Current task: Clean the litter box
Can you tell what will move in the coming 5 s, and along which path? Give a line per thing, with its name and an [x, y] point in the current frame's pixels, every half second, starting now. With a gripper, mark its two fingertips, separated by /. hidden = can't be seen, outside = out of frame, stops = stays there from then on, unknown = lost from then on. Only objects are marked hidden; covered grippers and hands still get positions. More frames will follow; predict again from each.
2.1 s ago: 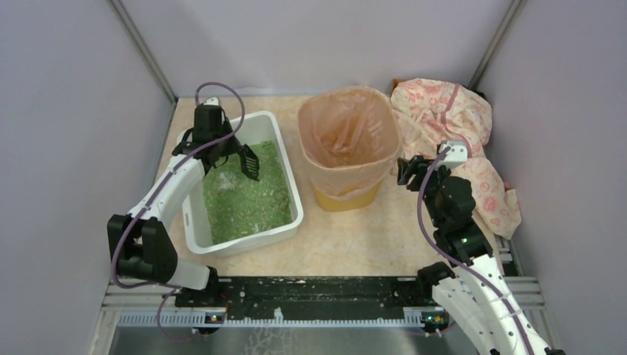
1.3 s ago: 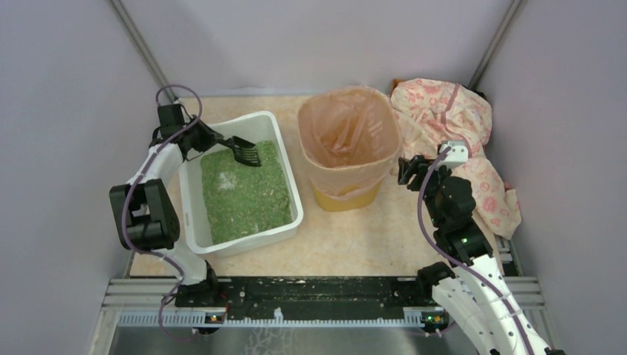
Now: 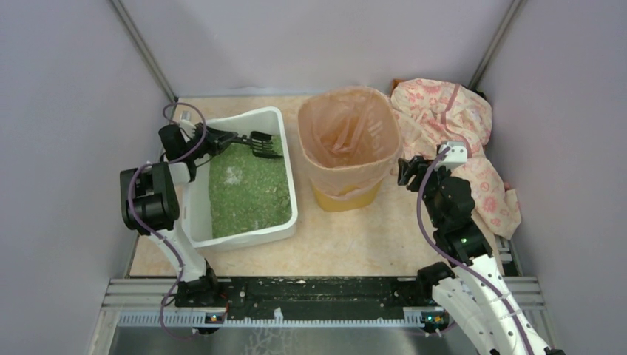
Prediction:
black slotted litter scoop: [256, 144] [257, 145] [253, 145] [244, 144] [232, 143] [233, 143] [238, 138] [265, 106] [291, 92] [313, 116] [287, 111]
robot's left gripper: [238, 135]/[238, 134] [238, 136]/[239, 135] [231, 137]/[231, 136] [225, 139]/[225, 137] [204, 145]/[203, 143] [199, 141]/[198, 139] [200, 140]/[200, 138] [207, 109]/[206, 107] [266, 74]/[266, 73] [297, 108]/[298, 110] [285, 107]/[287, 110]

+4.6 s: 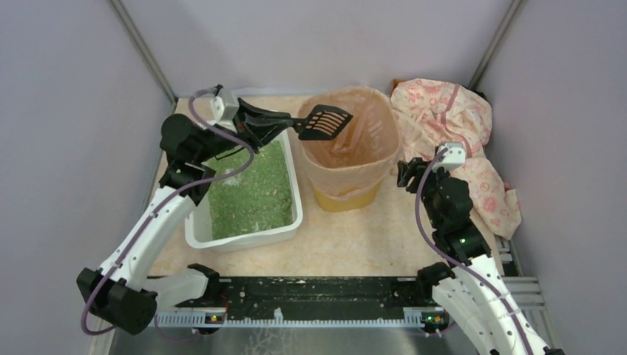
black slotted litter scoop: [319, 123] [274, 106] [241, 115] [232, 138] [226, 146] [236, 170] [252, 191] [256, 192] [261, 205] [271, 206] [260, 192]
robot's left gripper: [290, 115]/[291, 119] [264, 89]/[267, 92] [216, 116]/[219, 115] [205, 127]/[208, 126] [201, 134]/[204, 133] [222, 169]/[225, 168] [231, 175]/[233, 174] [237, 183]/[239, 181] [243, 197]/[245, 195] [251, 198]/[252, 196] [248, 189]/[249, 187]
robot's right gripper: [400, 160]/[418, 160] [408, 159]/[426, 160] [431, 146]/[450, 147] [384, 109]/[400, 106] [399, 94]/[417, 98] [401, 104]/[417, 110] [402, 103]/[417, 110] [403, 102]/[418, 110] [395, 114]/[411, 120] [408, 111]/[428, 120] [408, 114]/[428, 122]

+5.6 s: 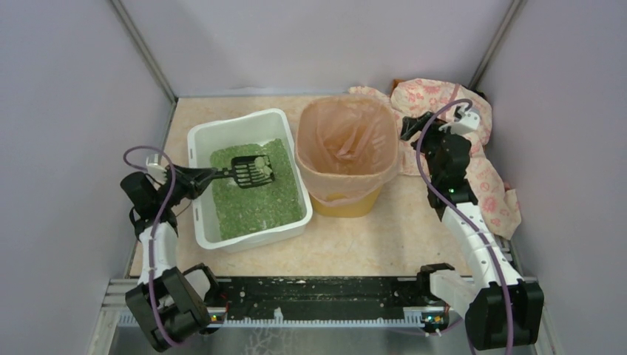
black slotted litter scoop: [245, 172] [239, 164] [236, 154] [243, 129] [285, 104] [326, 115] [334, 119] [331, 107] [224, 86] [212, 170] [230, 209]
green litter clump: [262, 166] [249, 158] [246, 149] [255, 126] [301, 109] [337, 128] hidden hidden hidden hidden hidden
robot's left gripper: [217, 171]/[217, 169] [212, 169]/[212, 167] [208, 163]/[207, 161] [202, 133]/[202, 131] [249, 89]/[249, 88] [299, 99]/[300, 100] [308, 118]/[310, 122] [304, 111]/[306, 115] [199, 80]/[204, 80] [196, 158]/[200, 157] [219, 199]/[223, 198]
robot's right gripper: [407, 117]/[427, 126] [405, 121]/[425, 129] [402, 126]/[422, 134] [401, 126]/[421, 134] [403, 126]/[422, 134] [411, 128]/[429, 138] [411, 129]/[427, 139] [410, 130]/[426, 140] [407, 132]/[423, 141] [400, 141]/[415, 150] [399, 143]/[414, 151]

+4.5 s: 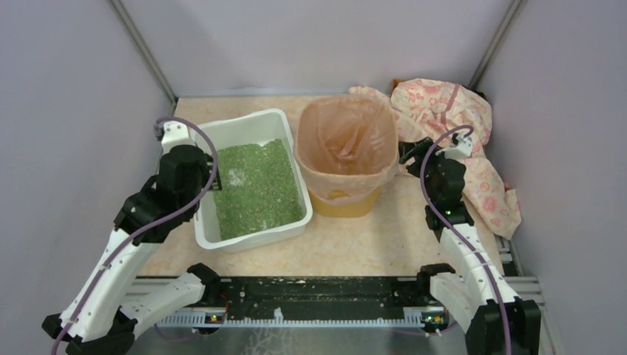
black slotted litter scoop: [212, 177] [231, 212] [248, 210] [268, 208] [261, 199] [254, 190] [247, 181] [240, 171] [238, 144] [237, 116] [281, 103]
robot's left gripper: [198, 163]/[202, 162] [221, 199]/[225, 198] [239, 196]/[242, 195] [254, 198]/[256, 196] [240, 195]/[241, 193] [224, 186]/[225, 184] [215, 176]/[215, 175] [208, 174]/[208, 173] [203, 165]/[203, 163] [197, 132]/[196, 130] [242, 88]/[242, 87]

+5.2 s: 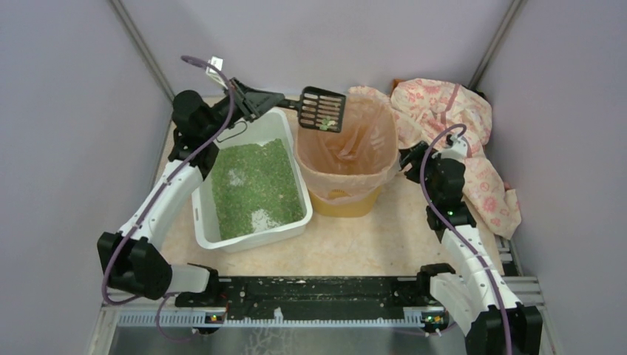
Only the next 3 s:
black slotted litter scoop: [312, 109] [344, 128] [303, 123] [262, 117] [248, 146] [262, 186] [264, 189]
robot's left gripper: [281, 95]/[282, 94] [318, 117]/[320, 120] [327, 127]/[329, 132] [252, 84]/[256, 86] [232, 153]/[235, 151] [239, 193]/[243, 189] [246, 186]/[258, 174]

